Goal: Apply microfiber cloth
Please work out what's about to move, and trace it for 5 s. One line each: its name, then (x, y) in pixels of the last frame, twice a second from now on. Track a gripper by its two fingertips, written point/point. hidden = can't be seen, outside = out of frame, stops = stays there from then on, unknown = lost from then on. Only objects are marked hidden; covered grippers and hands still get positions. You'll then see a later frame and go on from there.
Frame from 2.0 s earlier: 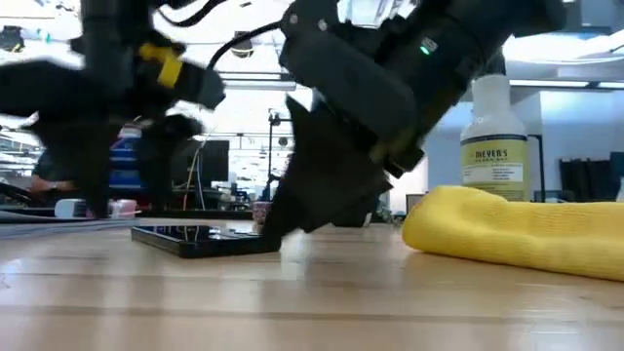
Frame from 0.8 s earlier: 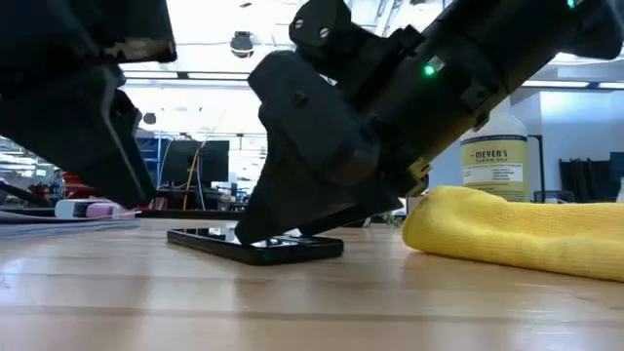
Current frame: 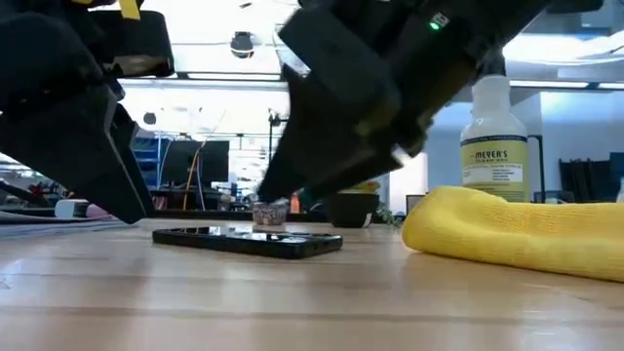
black smartphone: (248, 241) (247, 241) (236, 240) (250, 243) (261, 245) (261, 245) (261, 245) (265, 246) (258, 247) (201, 245) (172, 249)
left gripper: (133, 222)/(152, 213) (135, 221)/(154, 208) (134, 221)/(155, 207) (147, 208)/(183, 182) (161, 200)/(208, 165) (174, 209)/(224, 183) (188, 218)/(239, 200) (214, 229)/(260, 229) (184, 223)/(236, 236) (140, 203)/(188, 215) (110, 215)/(160, 234)
right gripper: (262, 199)/(308, 197) (234, 239)/(287, 226) (228, 249)/(283, 232) (256, 237)/(293, 233) (284, 226)/(306, 231) (313, 213)/(331, 217) (343, 200)/(355, 203) (321, 248)/(343, 236) (344, 256)/(357, 245) (283, 206)/(324, 229) (212, 196)/(280, 244)

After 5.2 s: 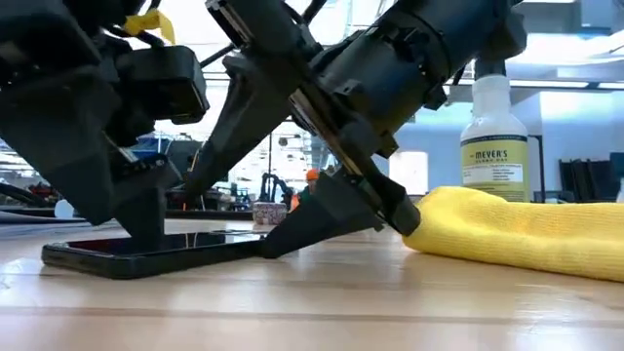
black smartphone: (164, 252) (162, 250) (163, 240) (162, 232) (171, 241) (179, 249) (186, 238) (193, 213) (216, 205) (271, 240) (271, 240)
left gripper: (99, 223)/(151, 246) (104, 223)/(148, 246) (108, 224)/(148, 246) (105, 224)/(146, 247) (95, 220)/(140, 248) (85, 216)/(134, 249) (105, 223)/(144, 248) (143, 237)/(165, 244) (175, 248)/(182, 242) (116, 235)/(148, 245) (135, 238)/(158, 238)
right gripper: (185, 197)/(263, 253) (179, 192)/(255, 251) (169, 165)/(241, 233) (157, 137)/(225, 217) (185, 166)/(248, 228) (213, 195)/(270, 240) (207, 184)/(263, 229) (181, 149)/(238, 205) (161, 123)/(218, 187) (201, 156)/(253, 194) (417, 159)/(436, 160)

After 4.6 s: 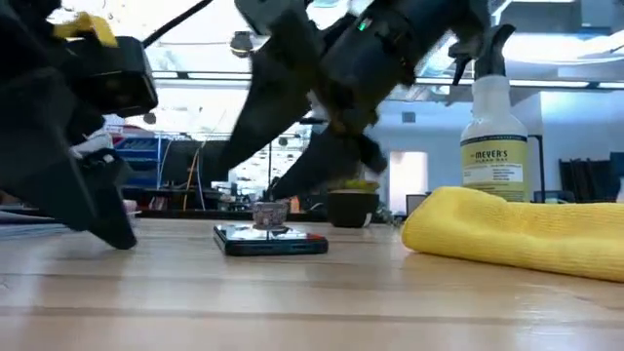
black smartphone: (271, 240) (271, 240) (271, 240) (271, 240) (271, 240) (274, 240) (295, 242) (309, 244) (314, 245) (337, 245) (345, 246)
yellow microfiber cloth: (522, 234) (522, 234) (517, 235) (320, 175) (301, 188) (302, 210) (318, 200) (338, 195) (362, 209) (363, 218) (368, 216)
left gripper: (86, 229)/(129, 248) (147, 240)/(165, 235) (177, 211)/(194, 207) (190, 204)/(206, 197) (212, 215)/(227, 209) (220, 233)/(230, 227) (233, 234)/(243, 228) (241, 237)/(250, 230) (250, 241)/(259, 232) (277, 239)/(284, 232) (276, 239)/(284, 232)
right gripper: (220, 169)/(271, 195) (466, 156)/(478, 151) (490, 250)/(507, 244) (280, 144)/(297, 142) (262, 162)/(279, 159) (253, 202)/(270, 197) (274, 184)/(291, 179) (295, 174)/(313, 167) (305, 195)/(323, 189) (301, 215)/(321, 210) (308, 219)/(328, 213)

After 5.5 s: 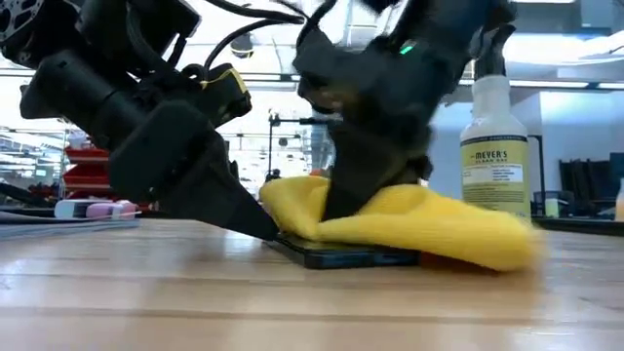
black smartphone: (341, 248) (347, 248) (316, 244) stops
yellow microfiber cloth: (395, 222) (404, 227) (492, 171) (531, 198) (570, 226) stops
left gripper: (270, 240)/(278, 233) (264, 245)/(272, 238) (241, 246)/(259, 222) (213, 169)/(219, 137) (185, 93)/(178, 52) (153, 20)/(132, 0) (139, 47)/(97, 3) (152, 62)/(127, 13) (167, 92)/(145, 55) (169, 116)/(158, 90) (168, 134)/(167, 117)
right gripper: (324, 223)/(344, 216) (316, 226)/(338, 220) (434, 148)/(453, 143) (514, 172)/(509, 158) (595, 195)/(565, 174) (564, 46)/(536, 10) (546, 10)/(546, 57) (531, 12)/(517, 78) (506, 44)/(515, 101) (501, 68)/(516, 111) (503, 92)/(519, 123)

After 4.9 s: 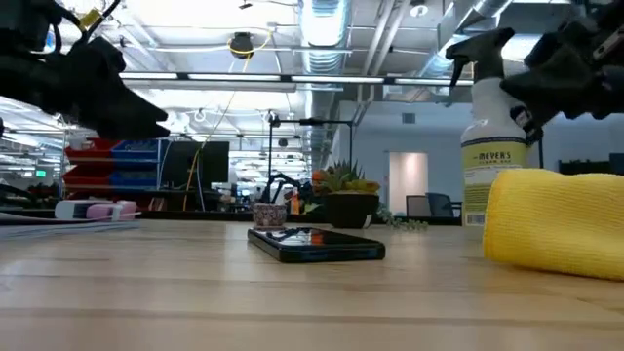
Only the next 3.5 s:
right gripper: (501, 85)/(518, 117) (511, 120)/(527, 148) (548, 51)/(527, 99) (531, 57)/(524, 102) (500, 83)/(521, 117) stops

